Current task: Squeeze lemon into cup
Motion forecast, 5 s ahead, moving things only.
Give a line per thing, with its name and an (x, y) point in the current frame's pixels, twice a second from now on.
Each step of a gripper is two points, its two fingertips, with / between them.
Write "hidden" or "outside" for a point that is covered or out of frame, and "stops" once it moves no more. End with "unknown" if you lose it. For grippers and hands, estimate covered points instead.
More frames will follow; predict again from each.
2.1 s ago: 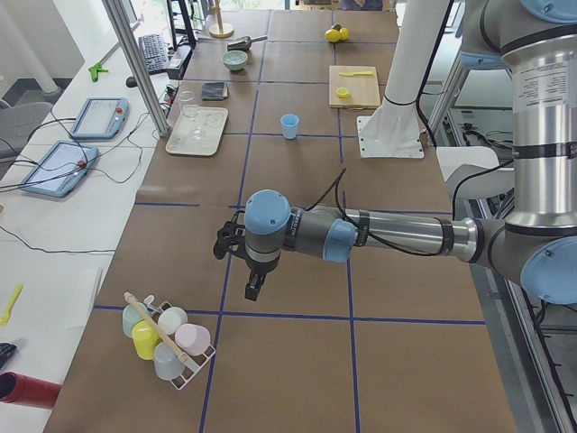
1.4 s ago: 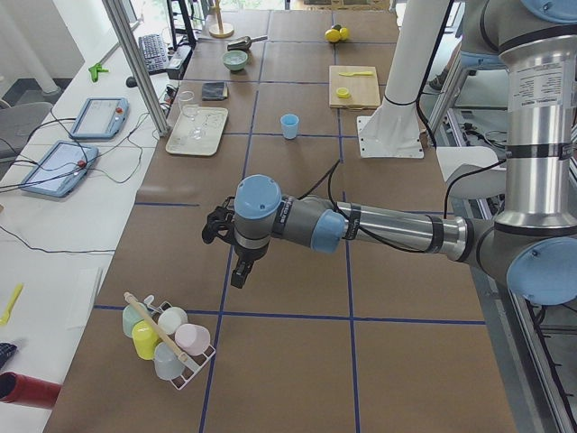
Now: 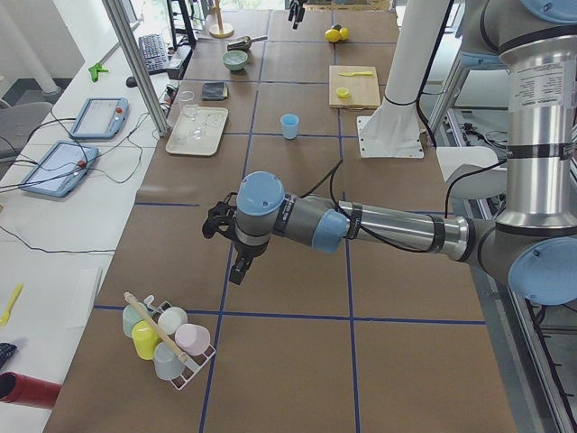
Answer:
robot's right gripper: (297, 36)/(293, 28) (311, 60)/(308, 51) (327, 80)/(325, 71) (337, 92)/(334, 82) (339, 97)/(337, 86) (340, 98)/(338, 88) stops

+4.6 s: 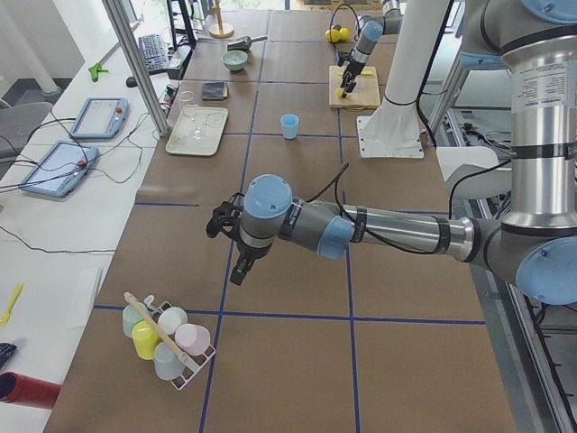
yellow lemon slice: (341, 92) (340, 89) (334, 85) (324, 83) (309, 86) (290, 94) (286, 104) (287, 114) (288, 123) stops
yellow lemon slice: (343, 94) (342, 90) (335, 86) (325, 84) (313, 96) (300, 126) stops
robot's right gripper: (343, 99)/(341, 92) (342, 96)/(341, 90) (336, 92)/(335, 85) (325, 88)/(325, 83) (313, 92)/(313, 85) (294, 101)/(295, 95) (288, 109)/(289, 103) (289, 104)/(291, 93) (289, 89)/(290, 78) (286, 81)/(284, 69) (278, 66)/(274, 54)

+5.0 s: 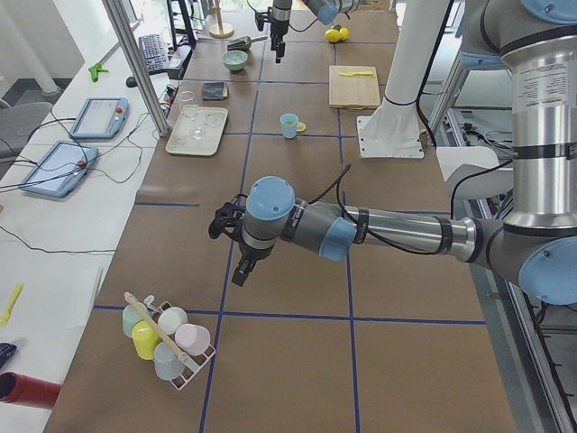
robot's left gripper: (241, 280)/(257, 252) (240, 279)/(256, 251) (241, 276)/(257, 248) (239, 269)/(256, 242) (225, 235)/(246, 212) (211, 196)/(233, 177) (230, 184)/(245, 163) (246, 198)/(252, 177) (254, 218)/(257, 201) (259, 222)/(261, 209) (262, 220)/(265, 209)
robot's right gripper: (278, 65)/(274, 54) (272, 39)/(267, 30) (281, 12)/(277, 3) (294, 1)/outside stops

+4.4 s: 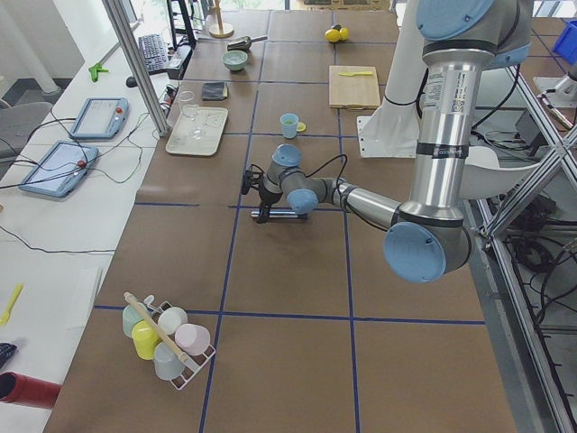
steel muddler with black tip: (279, 215) (279, 215) (279, 215) (279, 215) (272, 198) (264, 180) (258, 157) (259, 109) (267, 92) (274, 93) (276, 98)
robot's left gripper: (258, 222)/(261, 208) (262, 220)/(264, 209) (264, 220)/(266, 210) (264, 220)/(266, 211) (265, 217)/(266, 211) (253, 191)/(255, 185) (236, 127)/(240, 122) (244, 96)/(247, 91) (259, 80)/(264, 76) (263, 86)/(268, 82) (267, 91)/(271, 87)

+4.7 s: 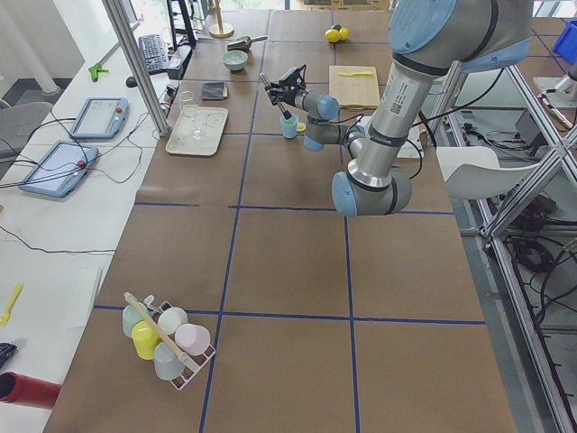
steel muddler with black tip: (276, 96) (277, 99) (278, 103) (279, 106) (281, 84) (271, 86) (257, 109) (249, 143) (257, 166) (265, 190) (272, 208)
robot's left gripper: (265, 89)/(270, 85) (268, 93)/(273, 89) (269, 101)/(273, 97) (269, 102)/(273, 98) (272, 77)/(276, 73) (266, 62)/(271, 58) (243, 100)/(248, 96) (232, 148)/(237, 144) (241, 188)/(243, 183) (249, 208)/(249, 203) (259, 212)/(260, 207)

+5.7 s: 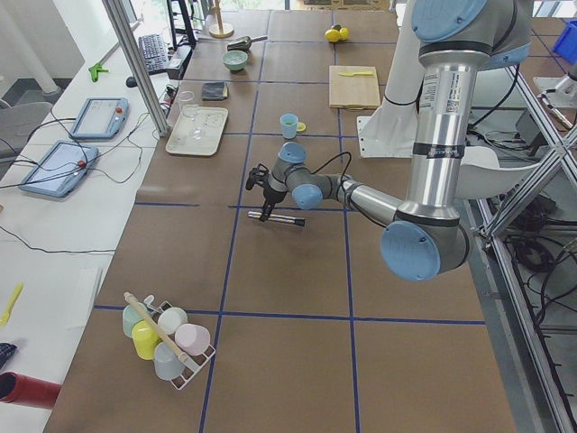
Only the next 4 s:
robot's left gripper: (261, 220)/(263, 215) (263, 222)/(264, 217) (262, 224)/(264, 219) (262, 227)/(264, 222) (255, 228)/(260, 213) (216, 245)/(232, 227) (214, 305)/(234, 280) (256, 318)/(269, 286) (254, 313)/(267, 282)

